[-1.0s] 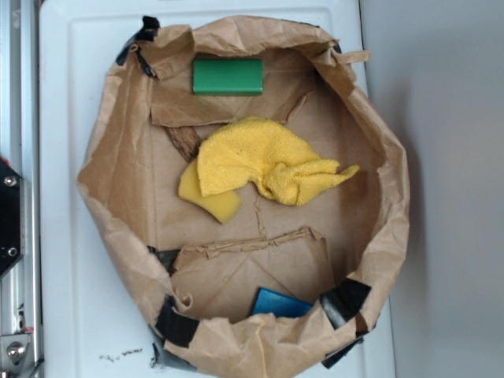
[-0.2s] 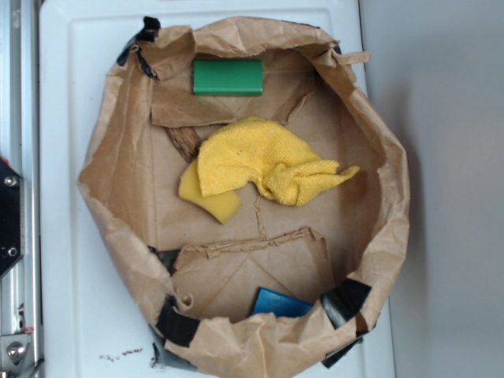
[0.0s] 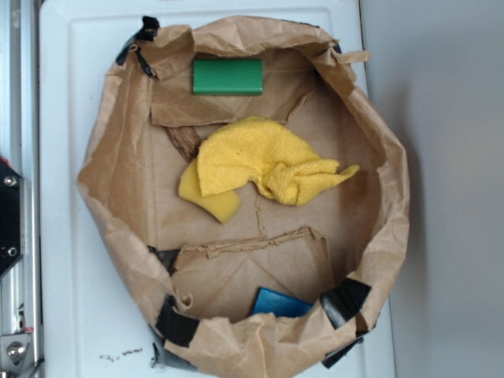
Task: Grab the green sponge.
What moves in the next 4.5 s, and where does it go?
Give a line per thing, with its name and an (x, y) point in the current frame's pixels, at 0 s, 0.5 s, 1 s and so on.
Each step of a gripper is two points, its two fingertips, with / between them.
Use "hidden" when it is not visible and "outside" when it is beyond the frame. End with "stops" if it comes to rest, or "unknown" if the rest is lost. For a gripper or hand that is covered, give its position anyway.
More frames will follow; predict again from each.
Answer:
yellow sponge with green backing: (209, 191) (209, 191) (209, 191) (209, 191) (209, 191) (209, 194) (209, 198) (216, 200) (247, 194) (278, 188)
yellow cloth: (266, 161) (266, 161) (266, 161) (266, 161) (266, 161) (267, 162) (269, 162) (271, 162) (276, 163) (281, 164)
black robot gripper: outside outside (16, 161)/(16, 206) (185, 132)/(190, 181) (230, 113)/(245, 161) (220, 130)/(241, 169) (206, 159)/(235, 185) (200, 181)/(236, 194) (230, 173)/(267, 180) (259, 165)/(298, 166)

